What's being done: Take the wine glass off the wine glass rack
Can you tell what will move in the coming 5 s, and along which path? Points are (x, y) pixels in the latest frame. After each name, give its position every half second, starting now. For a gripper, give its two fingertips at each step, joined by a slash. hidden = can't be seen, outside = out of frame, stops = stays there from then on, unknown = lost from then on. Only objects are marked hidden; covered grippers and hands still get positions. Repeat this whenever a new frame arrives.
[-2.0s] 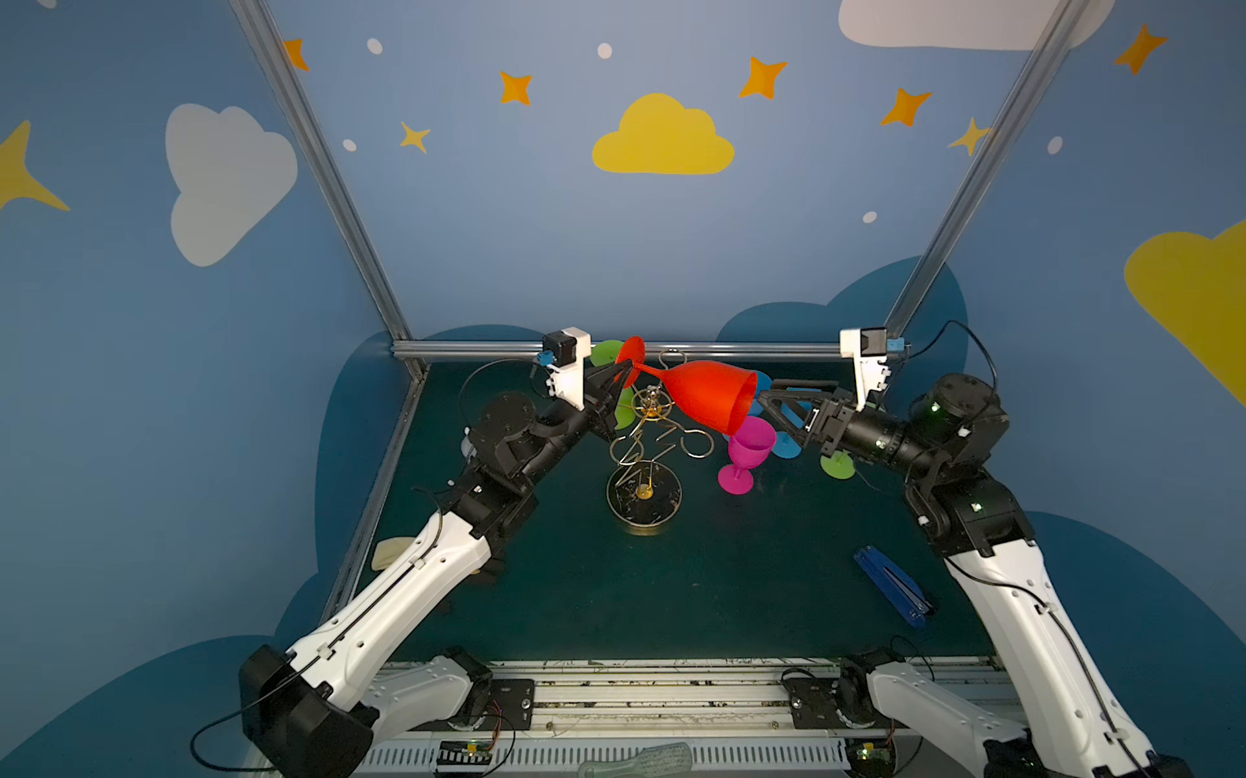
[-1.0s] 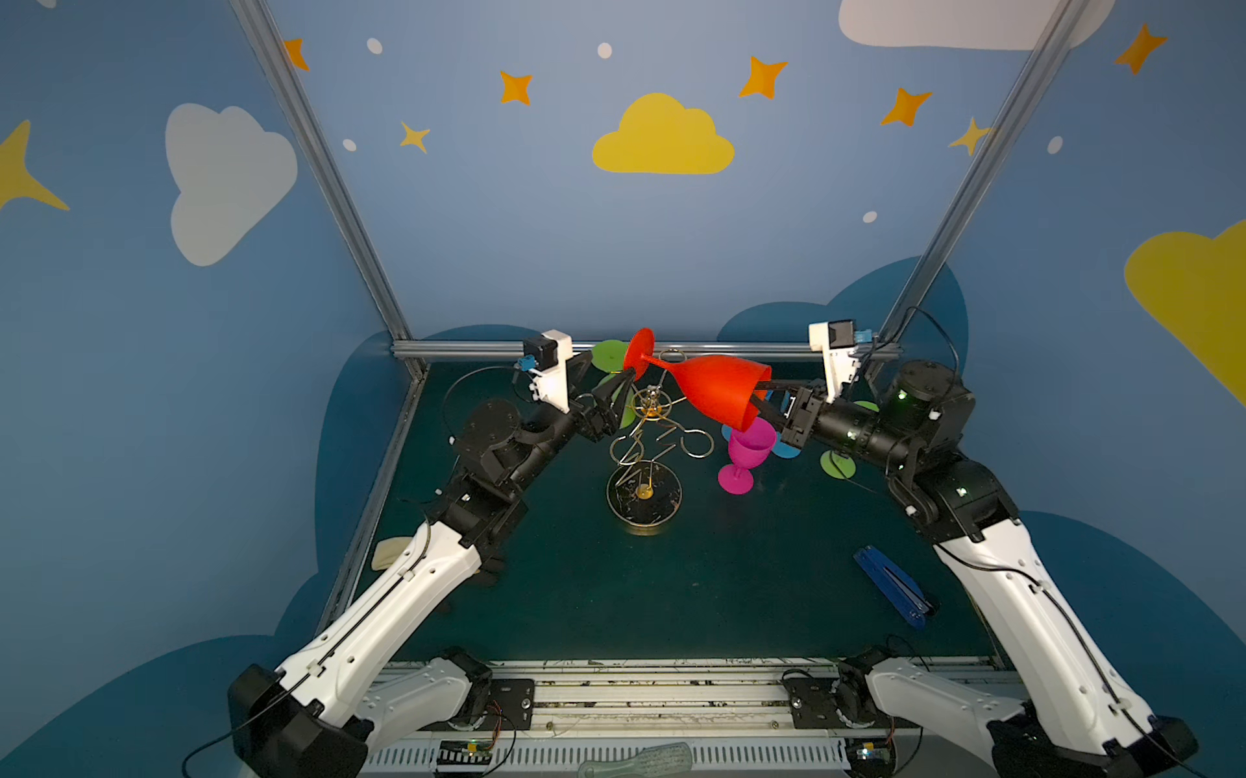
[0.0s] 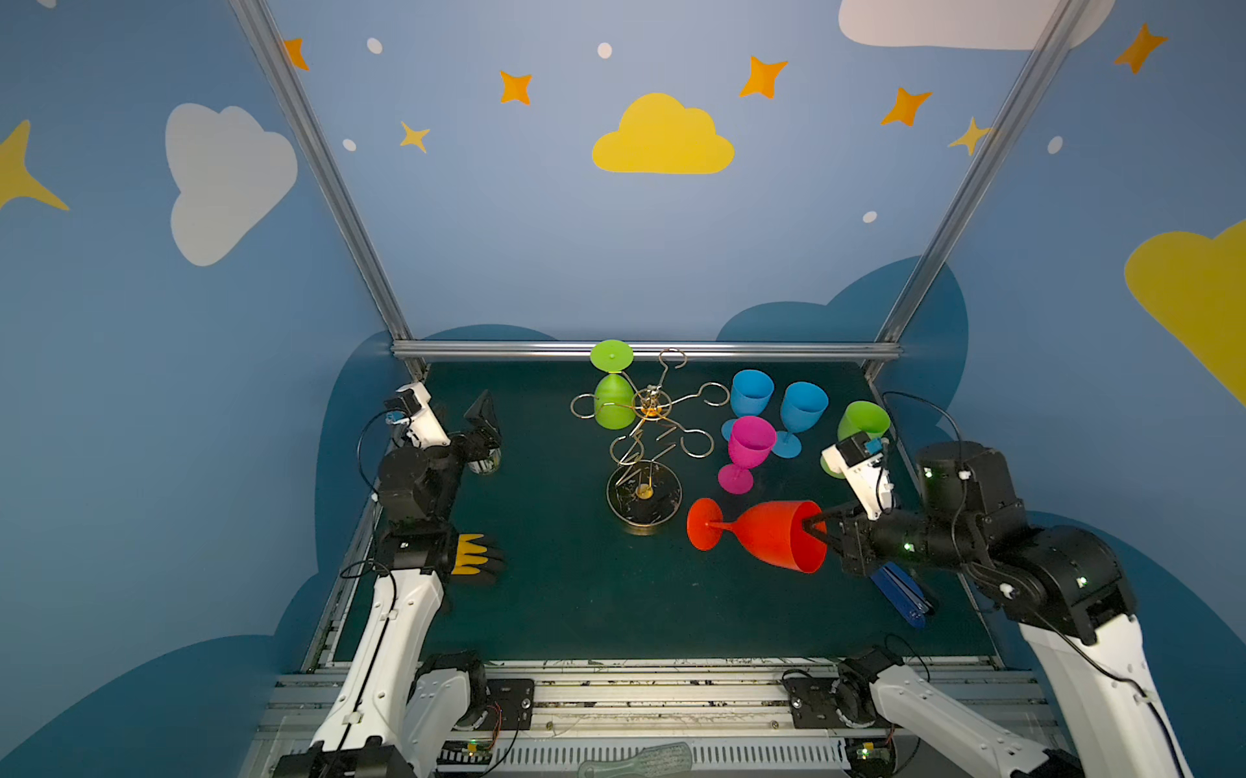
red plastic wine glass: (763, 533) (767, 523) (751, 506) (744, 499) stops
left gripper: (485, 391)/(493, 399) (485, 395)/(493, 401) (485, 397)/(493, 403) (485, 397)/(493, 403) (494, 384)/(502, 391) (520, 360)/(528, 369) (563, 354)/(568, 362) (594, 354)/(594, 363) (603, 351)/(603, 360) stops
right gripper: (808, 519)/(804, 527) (798, 506)/(798, 515) (773, 490)/(775, 500) (761, 479)/(763, 489) (765, 465)/(767, 477) (782, 451)/(783, 465) stops

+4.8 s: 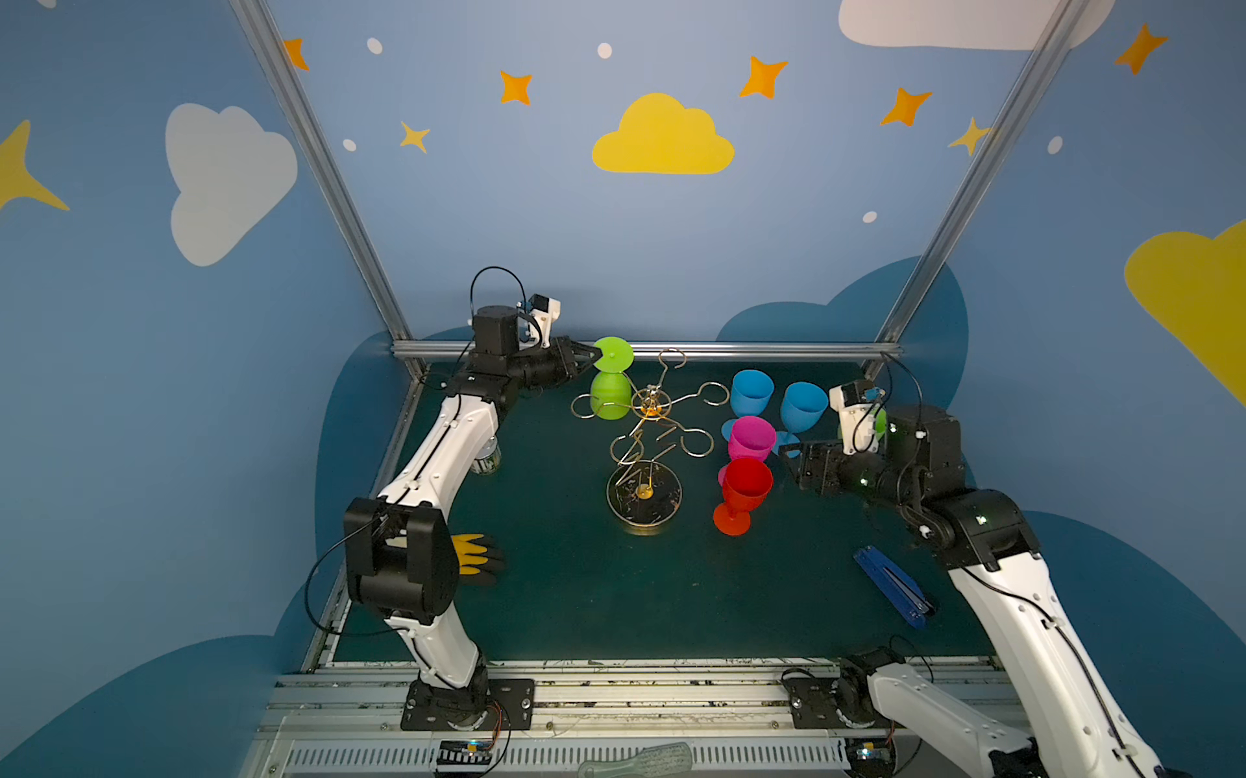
green plastic wine glass: (611, 379) (605, 368) (607, 368) (613, 371) (625, 378) (633, 373) (606, 345) (572, 306) (575, 289) (618, 311) (639, 324)
left gripper: (602, 350)/(602, 356) (600, 344)/(600, 350) (600, 344)/(600, 350) (605, 347)/(605, 353) (617, 354)/(617, 360) (627, 348)/(627, 354) (593, 321)/(593, 326) (549, 286)/(549, 292) (542, 273)/(544, 279) (581, 294)/(583, 300) (603, 305)/(604, 310)
right gripper: (781, 447)/(785, 461) (781, 447)/(785, 461) (781, 446)/(785, 460) (781, 445)/(785, 459) (783, 445)/(786, 459) (784, 447)/(788, 461) (783, 438)/(790, 457) (778, 409)/(770, 434) (750, 361)/(718, 399) (710, 336)/(678, 388) (690, 330)/(659, 380)

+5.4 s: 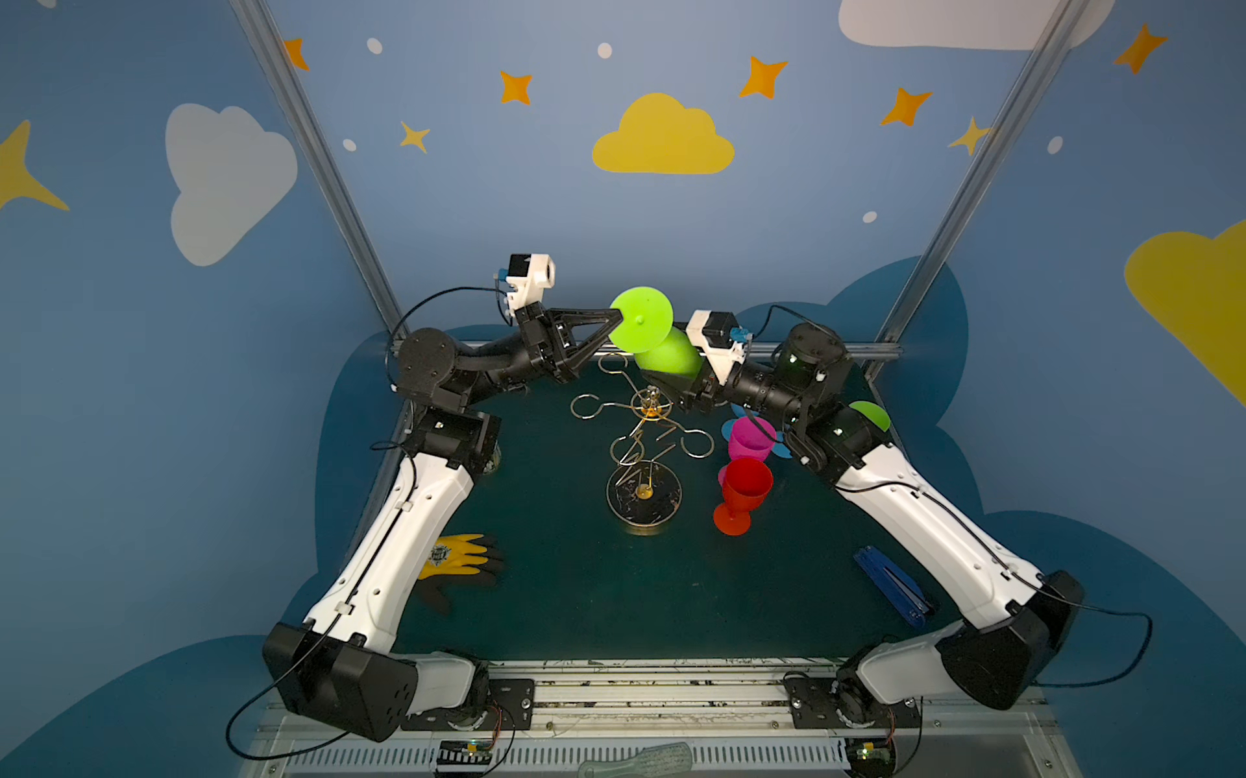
green plastic wine glass: (656, 335) (699, 336) (730, 370) (701, 387) (687, 396) (688, 391) (692, 385) (689, 385) (689, 384) (706, 389) (748, 431)
left gripper: (621, 313)/(621, 319) (625, 315)/(625, 327) (619, 323)/(646, 356) (634, 324)/(658, 361) (643, 334)/(657, 358) (642, 341)/(648, 353) (634, 352)/(638, 358) (629, 360)/(633, 366) (626, 358)/(630, 364) (601, 348)/(637, 371) (553, 363)/(572, 378)
right gripper: (674, 325)/(644, 373) (713, 338)/(679, 377) (746, 387)/(711, 403) (718, 397)/(685, 414) (705, 403)/(670, 423) (709, 399)/(675, 416) (740, 385)/(711, 402) (763, 381)/(744, 391) (739, 383)/(728, 397) (756, 387)/(747, 406) (815, 426)/(805, 445)

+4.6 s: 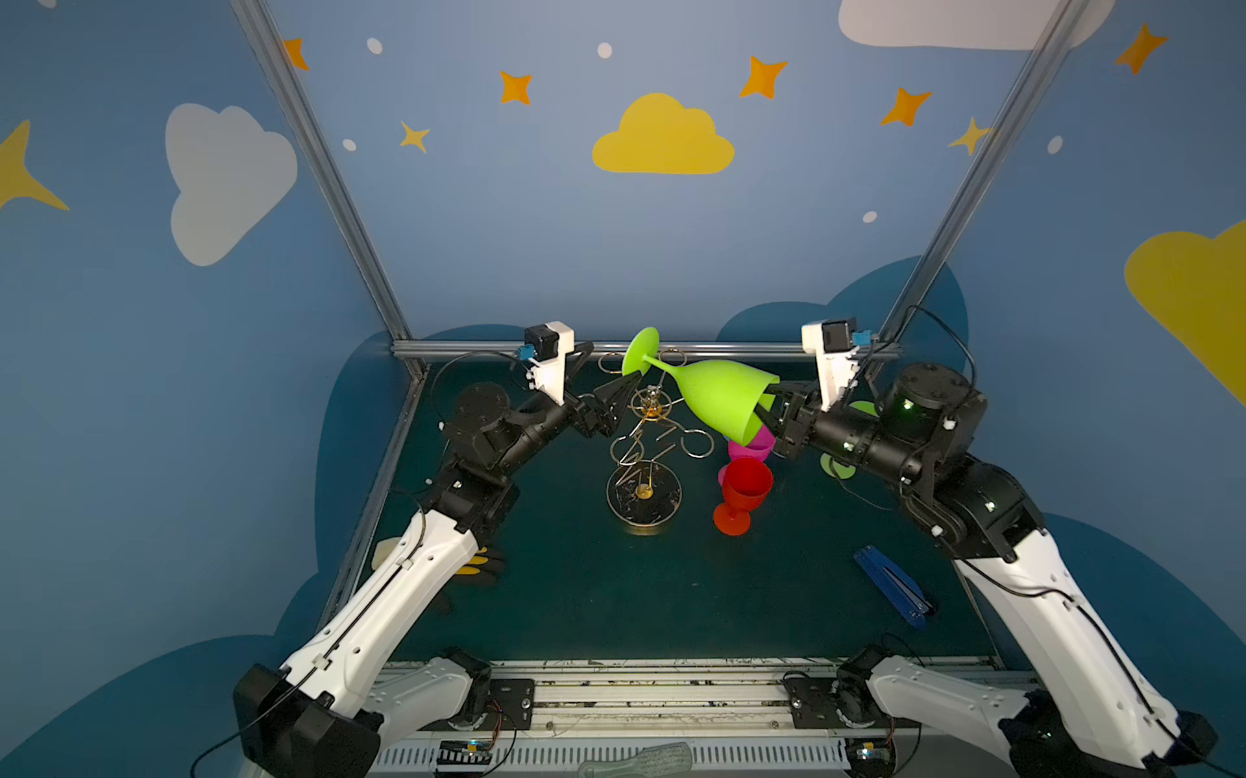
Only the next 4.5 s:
green plastic wine glass: (713, 391) (761, 445) (758, 533) (737, 558) (719, 558) stops
left gripper: (592, 344)/(641, 373) (539, 370)/(547, 379) (500, 390)/(508, 399) (482, 407)/(489, 414) (476, 414)/(484, 420) (473, 414)/(481, 420) (479, 425)/(488, 431) (510, 481)/(521, 483) stops
right gripper: (765, 389)/(755, 408) (833, 440)/(823, 459) (800, 516)/(796, 528) (755, 537)/(757, 548) (727, 537)/(735, 547) (719, 527)/(727, 536) (751, 494)/(748, 512) (794, 504)/(787, 522) (799, 493)/(791, 510) (798, 478)/(789, 494)

